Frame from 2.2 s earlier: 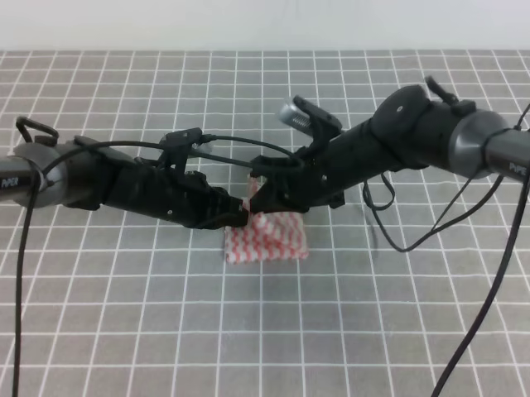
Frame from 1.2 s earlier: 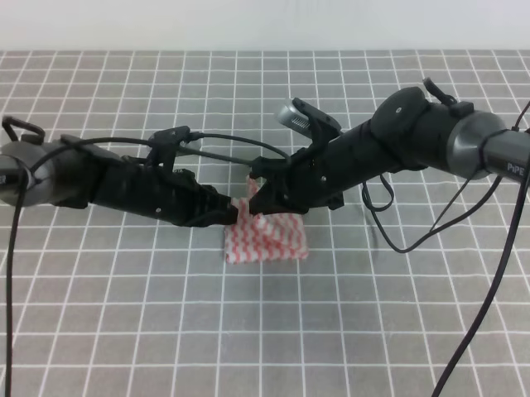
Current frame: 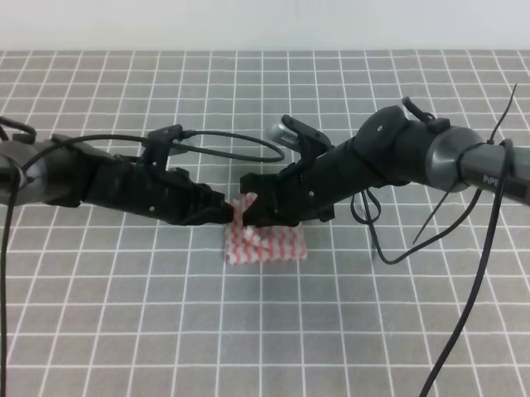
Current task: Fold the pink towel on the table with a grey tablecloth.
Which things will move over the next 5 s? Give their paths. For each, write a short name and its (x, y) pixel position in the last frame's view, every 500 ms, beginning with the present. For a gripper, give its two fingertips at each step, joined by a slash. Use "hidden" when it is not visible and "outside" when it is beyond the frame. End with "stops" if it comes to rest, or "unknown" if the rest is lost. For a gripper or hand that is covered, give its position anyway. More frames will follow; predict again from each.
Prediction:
left gripper: (232, 218)/(234, 211) (226, 214)/(228, 206) (220, 209)/(222, 202) (221, 209)/(222, 201) (236, 214)/(238, 206) (249, 229)/(252, 221) (240, 239)/(244, 230) (228, 265)/(234, 255) (234, 221)/(240, 211) (237, 198)/(243, 188) (232, 172)/(237, 162)
right gripper: (244, 223)/(243, 216) (240, 225)/(239, 217) (235, 227)/(234, 218) (230, 233)/(226, 224) (248, 238)/(240, 229) (280, 240)/(275, 231) (283, 249)/(278, 240) (280, 244)/(276, 235) (274, 216)/(270, 208) (274, 201)/(271, 193) (290, 193)/(286, 183)

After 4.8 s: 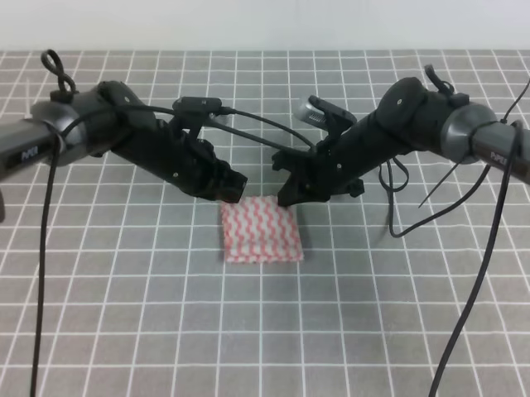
left gripper: (237, 201)/(243, 192) (224, 127)/(229, 117) (116, 199)/(120, 189) (8, 271)/(11, 261) (35, 340)/(31, 330) (51, 356)/(43, 347) (57, 363)/(47, 354) stops
right gripper: (281, 205)/(277, 196) (304, 174)/(300, 164) (378, 215)/(375, 202) (452, 257)/(450, 240) outside outside outside outside outside outside outside

